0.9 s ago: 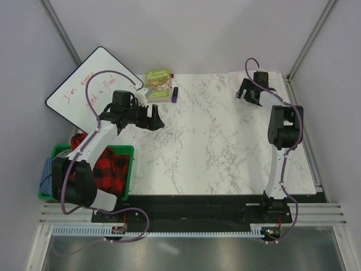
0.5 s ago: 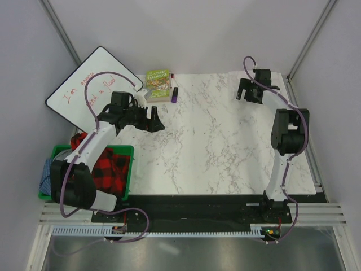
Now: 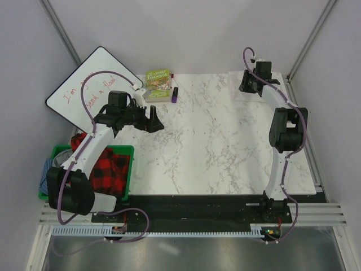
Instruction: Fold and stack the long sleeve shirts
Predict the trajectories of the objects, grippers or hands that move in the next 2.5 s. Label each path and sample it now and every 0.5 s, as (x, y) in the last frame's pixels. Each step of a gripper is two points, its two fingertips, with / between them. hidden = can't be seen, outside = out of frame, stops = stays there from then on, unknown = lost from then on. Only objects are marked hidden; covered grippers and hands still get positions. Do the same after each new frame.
robot's right gripper: (240, 89)/(244, 89) (237, 93)/(242, 93) (235, 85)/(240, 86) (235, 83)/(239, 84) (231, 78)/(243, 80) (245, 74)/(265, 69)

